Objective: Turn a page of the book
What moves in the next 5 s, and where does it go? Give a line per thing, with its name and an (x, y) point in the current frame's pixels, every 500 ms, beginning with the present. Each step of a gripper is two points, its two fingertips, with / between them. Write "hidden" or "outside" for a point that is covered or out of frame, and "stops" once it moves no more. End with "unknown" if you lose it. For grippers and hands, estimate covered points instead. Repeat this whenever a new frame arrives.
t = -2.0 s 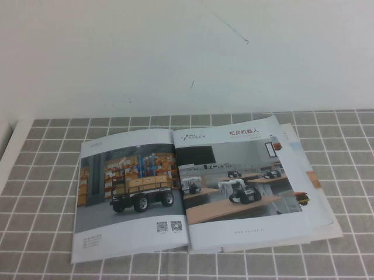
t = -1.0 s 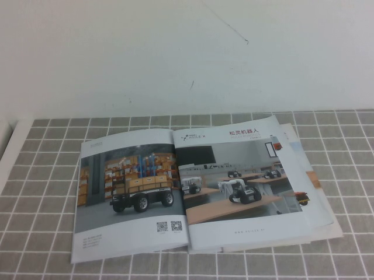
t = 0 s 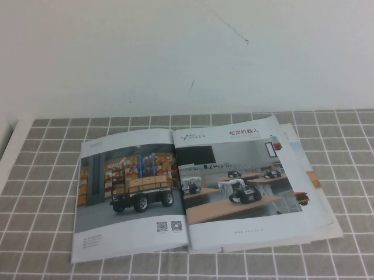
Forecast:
robot's left gripper: outside outside outside outside outside outside outside (81, 119)/(81, 119) (91, 103)/(91, 103) (88, 93)/(88, 93) (21, 24)/(21, 24)

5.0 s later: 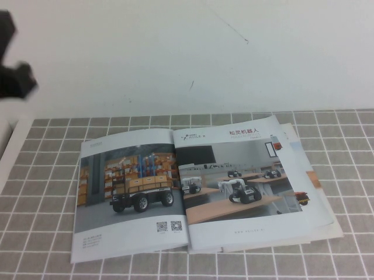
robot's left gripper: (21, 24)/(21, 24) (115, 140)/(115, 140) (128, 180)/(128, 180) (139, 174)/(139, 174) (167, 187)/(167, 187) (176, 186)/(176, 186) (185, 185)/(185, 185) (186, 191)/(186, 191) stops
robot's right gripper: outside outside outside outside (328, 139)/(329, 138) (294, 172)/(307, 167) (286, 177)/(298, 172) (284, 185)/(296, 181) (281, 177)/(293, 173) (278, 184)/(290, 180) (277, 189)/(289, 186)

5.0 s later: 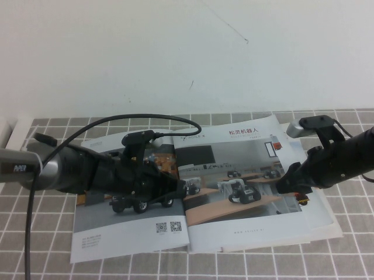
printed book page: (238, 183) (234, 183) (230, 184) (228, 177) (226, 168) (220, 164) (211, 164) (202, 163) (199, 159) (196, 152) (177, 147)
robot's left gripper: (188, 192)/(188, 192) (188, 192)/(188, 192) (187, 193)/(187, 193) (187, 193)/(187, 193) (187, 193)/(187, 193) (182, 182)/(182, 183) (211, 183)/(211, 183) (262, 226)/(262, 226) (254, 208)/(254, 208) (234, 198)/(234, 198) (225, 197)/(225, 197)
robot's right gripper: (277, 189)/(289, 186) (274, 187)/(286, 183) (264, 176)/(275, 174) (259, 182)/(268, 179) (247, 184)/(254, 182) (242, 149)/(247, 146) (215, 155)/(221, 152) (206, 147)/(213, 145) (206, 148)/(213, 144) (227, 76)/(229, 70) (277, 160)/(277, 160)

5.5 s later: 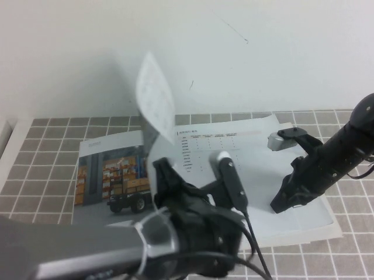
printed book page: (158, 142) (124, 178) (124, 179) (126, 160) (121, 178) (121, 185) (120, 177) (120, 169) stops
robot's left gripper: (177, 195)/(177, 195) (135, 221)/(135, 221) (126, 230)/(126, 230) (122, 188)/(122, 188) (137, 160)/(137, 160) (131, 188)/(131, 188) (129, 157)/(129, 157) (108, 94)/(108, 94) (52, 118)/(52, 118) (24, 229)/(24, 229) outside
robot's right gripper: (276, 211)/(276, 211) (276, 211)/(276, 211) (277, 202)/(277, 202) (295, 124)/(295, 124) (305, 131)/(305, 131) (312, 150)/(312, 149) (318, 135)/(318, 135) outside outside outside outside

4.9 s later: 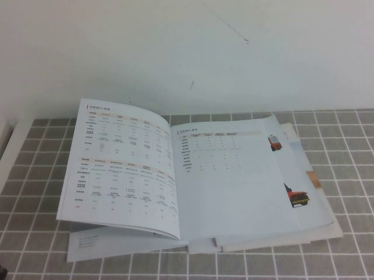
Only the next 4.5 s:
robot's left gripper: outside (8, 239)/(8, 239) (2, 279)/(2, 279) outside stops

